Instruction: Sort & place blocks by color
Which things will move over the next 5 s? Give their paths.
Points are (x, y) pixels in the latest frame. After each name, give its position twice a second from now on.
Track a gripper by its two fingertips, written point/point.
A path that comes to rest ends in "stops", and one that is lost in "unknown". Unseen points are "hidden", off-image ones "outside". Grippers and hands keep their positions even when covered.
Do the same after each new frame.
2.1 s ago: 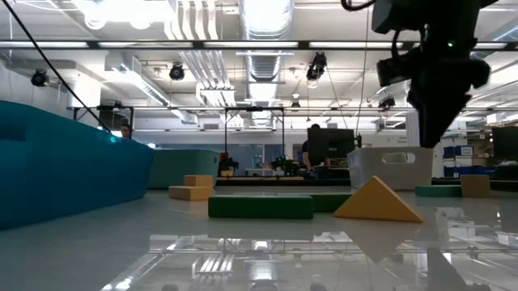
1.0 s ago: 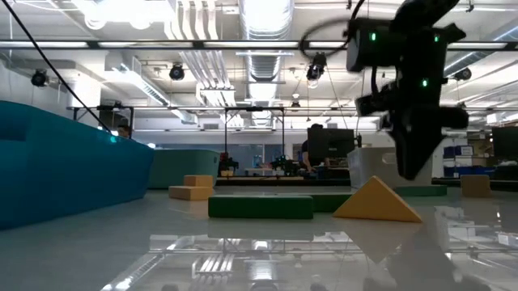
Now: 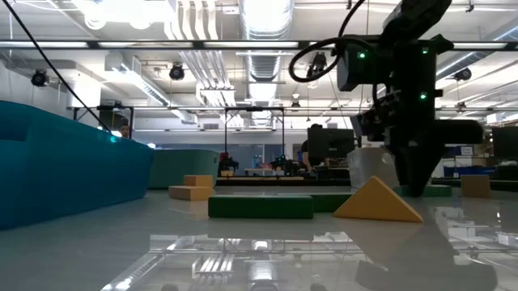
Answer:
green rectangular block: (423, 191) (389, 154) (367, 130) hidden hidden hidden hidden hidden hidden hidden hidden
robot's left gripper: outside outside outside outside outside outside (213, 58)/(218, 54) (204, 137)/(211, 135) (196, 160)/(205, 160) (203, 162)/(214, 162) (192, 171)/(203, 172)
robot's right gripper: (412, 197)/(406, 195) (350, 121)/(348, 121) (366, 135)/(364, 135) (377, 159)/(376, 159) (378, 181)/(376, 180) (365, 145)/(366, 144) (347, 93)/(347, 97) (339, 70)/(337, 75) stops

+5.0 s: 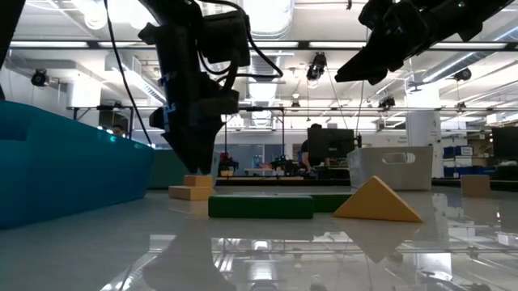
small tan wooden block: (198, 181) (199, 181) (200, 181) (199, 181) (199, 166) (202, 129) (192, 113) (185, 150) hidden hidden hidden
robot's left gripper: (192, 171)/(203, 172) (196, 173)/(207, 173) (197, 174)/(212, 173) (193, 183)/(208, 183) (195, 184)/(202, 184) (203, 129)/(202, 128) (193, 113)/(189, 115) (183, 152)/(179, 153) (181, 165)/(175, 167) (183, 148)/(180, 150) (208, 93)/(208, 89)
robot's right gripper: (339, 71)/(336, 75) (339, 72)/(337, 76) (339, 73)/(337, 77) (339, 73)/(337, 77) (339, 73)/(337, 77) (340, 74)/(338, 78) (340, 74)/(338, 78) (341, 76)/(338, 79) (341, 76)/(338, 80) (340, 77)/(338, 81) (344, 86)/(344, 92)

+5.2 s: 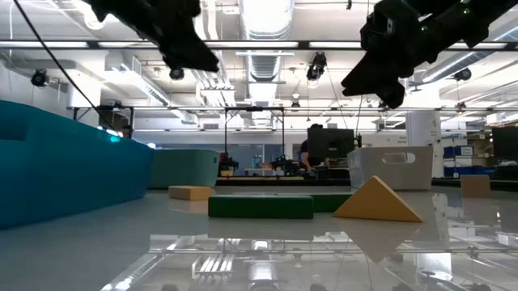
thick natural wooden block: (476, 186) (476, 186) (476, 186) (476, 186) (475, 180) (474, 175) (330, 70) (252, 20) (251, 23) stops
robot's left gripper: (216, 71)/(216, 64) (215, 60)/(215, 52) (215, 60)/(214, 54) (214, 64)/(214, 60) (213, 65)/(214, 61) (214, 64)/(214, 59) (217, 49)/(216, 39) (238, 19)/(234, 3) (255, 14)/outside (264, 13)/outside (264, 10)/outside
robot's right gripper: (343, 82)/(344, 89) (358, 97)/(361, 103) (454, 151)/(466, 151) (460, 167)/(494, 162) (476, 189)/(502, 181) (468, 174)/(481, 171) (297, 54)/(299, 61) (252, 14)/(254, 20) (251, 19)/(254, 26) (251, 21)/(253, 27) (251, 20)/(254, 30)

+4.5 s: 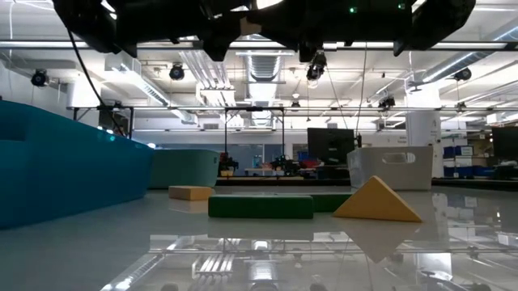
thick natural wooden block: (250, 25) (250, 25) (182, 51) (113, 76) (44, 102) hidden hidden hidden hidden hidden hidden
robot's left gripper: (264, 13)/outside (264, 10)/outside (255, 41)/(254, 29) (151, 81)/(148, 72) (53, 130)/(37, 123) (46, 160)/(23, 156) (42, 154)/(15, 149) (84, 106)/(64, 98) (177, 34)/(170, 33) (178, 14)/(175, 15) (177, 17)/(174, 18)
robot's right gripper: (251, 21)/(253, 27) (251, 20)/(254, 30) (276, 34)/(278, 47) (308, 52)/(307, 64) (309, 57)/(307, 68) (310, 60)/(309, 71) (310, 60)/(309, 72) (308, 58)/(309, 74) (277, 74)/(281, 87) (218, 117)/(228, 122) (188, 162)/(204, 162)

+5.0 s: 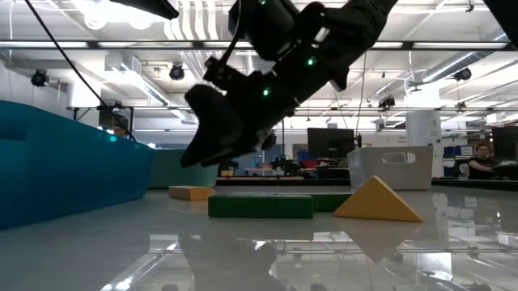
flat tan wooden block: (191, 192) (191, 192) (187, 192) (235, 151) (259, 52) (257, 9) (255, 4) (255, 4) (235, 58) (169, 123) hidden
robot's left gripper: (177, 17)/(174, 18) (177, 17)/(174, 18) (181, 14)/(178, 14) (201, 12)/(198, 9) outside (240, 15)/outside outside outside (240, 45)/(244, 42) (177, 117)/(180, 121) (161, 147)/(165, 151)
robot's right gripper: (188, 162)/(204, 162) (194, 198)/(211, 195) (202, 198)/(209, 196) (249, 158)/(253, 157) (274, 48)/(275, 53) (266, 13)/(268, 17) (264, 10)/(265, 15) (264, 11)/(265, 16) (270, 36)/(279, 42) (284, 47)/(291, 54) (284, 52)/(291, 59)

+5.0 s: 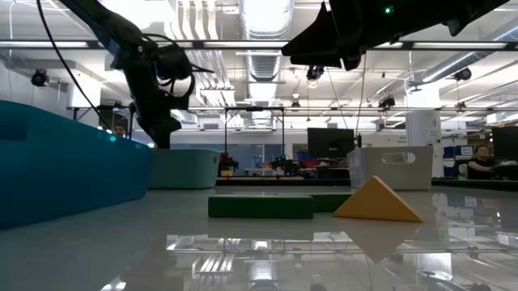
long green block: (316, 202) (316, 202) (316, 202) (316, 202) (316, 202) (316, 202) (317, 202) (319, 203) (320, 203) (328, 192) (341, 151)
robot's left gripper: (161, 147)/(165, 151) (163, 139)/(168, 145) (179, 101)/(185, 103) (197, 59)/(200, 54) (200, 52)/(203, 46) (198, 60)/(200, 55) stops
robot's right gripper: (284, 52)/(291, 59) (285, 59)/(293, 67) (292, 75)/(298, 86) (302, 83)/(305, 93) (304, 158)/(297, 162) (310, 178)/(306, 179) (320, 192)/(316, 190) (317, 156)/(311, 161) (323, 198)/(315, 203) (311, 201)/(309, 203) (334, 150)/(333, 150)

